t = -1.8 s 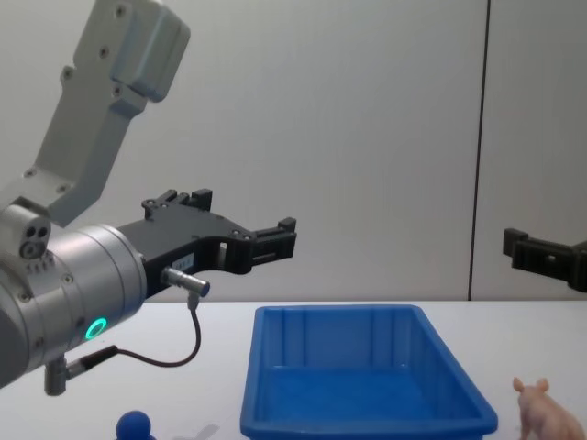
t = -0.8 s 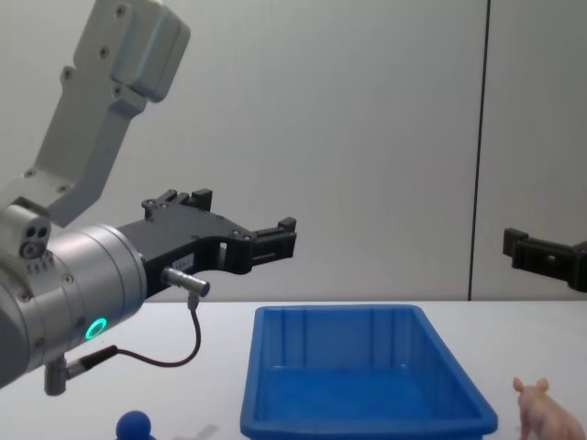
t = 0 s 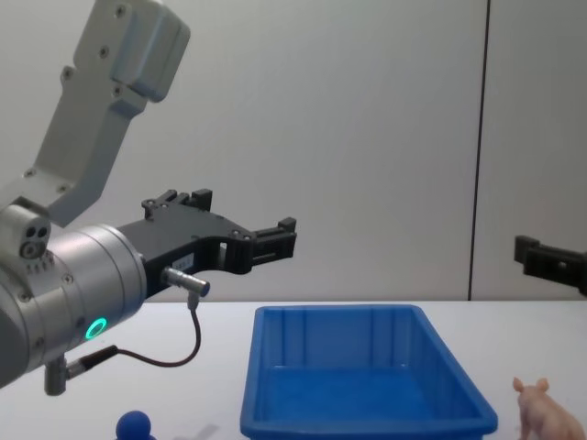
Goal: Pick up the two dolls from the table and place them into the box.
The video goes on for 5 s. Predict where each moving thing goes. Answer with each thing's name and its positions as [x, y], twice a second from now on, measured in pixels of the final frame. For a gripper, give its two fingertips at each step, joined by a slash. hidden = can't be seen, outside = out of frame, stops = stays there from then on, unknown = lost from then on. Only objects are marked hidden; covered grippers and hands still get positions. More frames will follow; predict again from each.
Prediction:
right gripper: [522, 250]/[585, 235] [563, 291]/[585, 273] [561, 299]/[585, 282] [548, 295]/[585, 279] [540, 281]/[585, 266] [539, 279]/[585, 265] [551, 302]/[585, 288] [569, 341]/[585, 324] [582, 370]/[585, 352] outside [567, 333]/[577, 326]

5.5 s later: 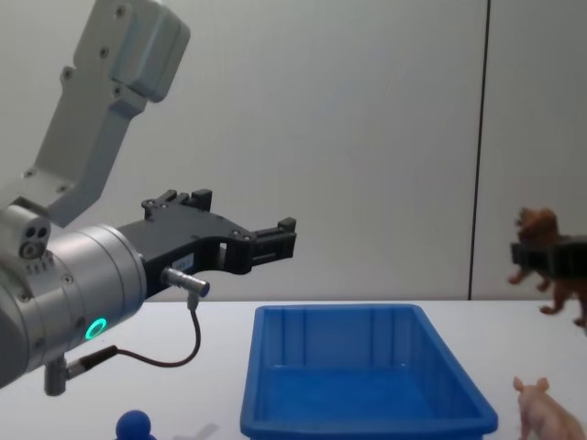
brown toy lion: [555, 265] [460, 241] [362, 362] [328, 383] stops
pink toy pig: [548, 419] [548, 419] [548, 419] [548, 419] [548, 419] [548, 419] [548, 419] [548, 419] [551, 418] [548, 397] [507, 325]
right gripper: [518, 255]/[551, 247] [428, 230]/[460, 225] [367, 251]/[418, 241] [373, 259]/[438, 245] [432, 264]/[506, 248] [479, 304]/[557, 285] [507, 353]/[585, 333] [519, 402]/[585, 383] [537, 438]/[576, 432] [537, 423]/[570, 414] [495, 351]/[529, 343]

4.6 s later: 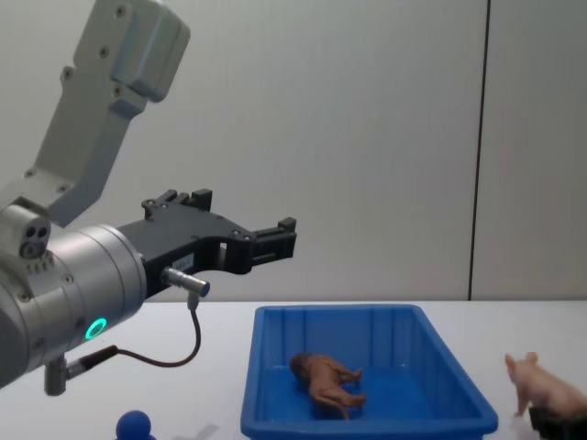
brown toy lion: [326, 382] [326, 382] [326, 382] [312, 384] stops
pink toy pig: [548, 392] [497, 309] [424, 317] [446, 393] stops
left gripper: [204, 202]/[288, 232] [204, 202]/[288, 232] [204, 202]/[288, 232] [204, 202]/[288, 232] [204, 202]/[288, 232] [188, 216]/[273, 245] [162, 240]/[248, 267] [135, 265]/[222, 289] [119, 315]/[205, 334] [110, 364]/[196, 380] [113, 394]/[181, 406]
right gripper: [537, 419]/[570, 410] [485, 334]/[518, 326] [413, 279]/[453, 268] [377, 278]/[441, 262] [435, 278]/[510, 262] [471, 278]/[548, 261] [494, 278]/[566, 261] [516, 277]/[583, 261] [522, 277]/[585, 261] stops

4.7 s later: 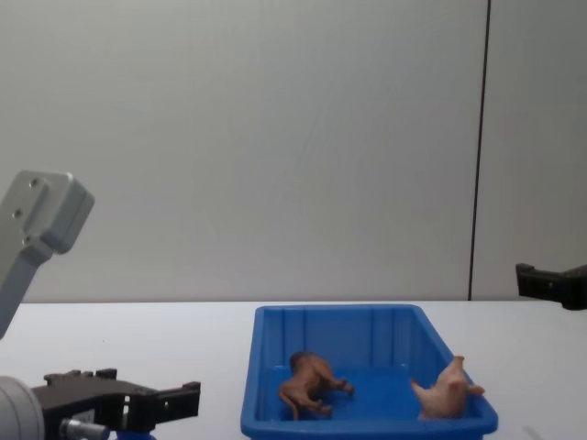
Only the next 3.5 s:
blue toy duck: [136, 438] [136, 438] [141, 424] [169, 355] [204, 303] [271, 326] [339, 348] [393, 366]
left gripper: [108, 380]/[194, 396] [116, 403]/[173, 413] [128, 407]/[162, 413] [150, 337]/[187, 340] [180, 273]/[220, 275] [236, 236]/[291, 241] [293, 199]/[361, 208] [338, 170]/[417, 181]

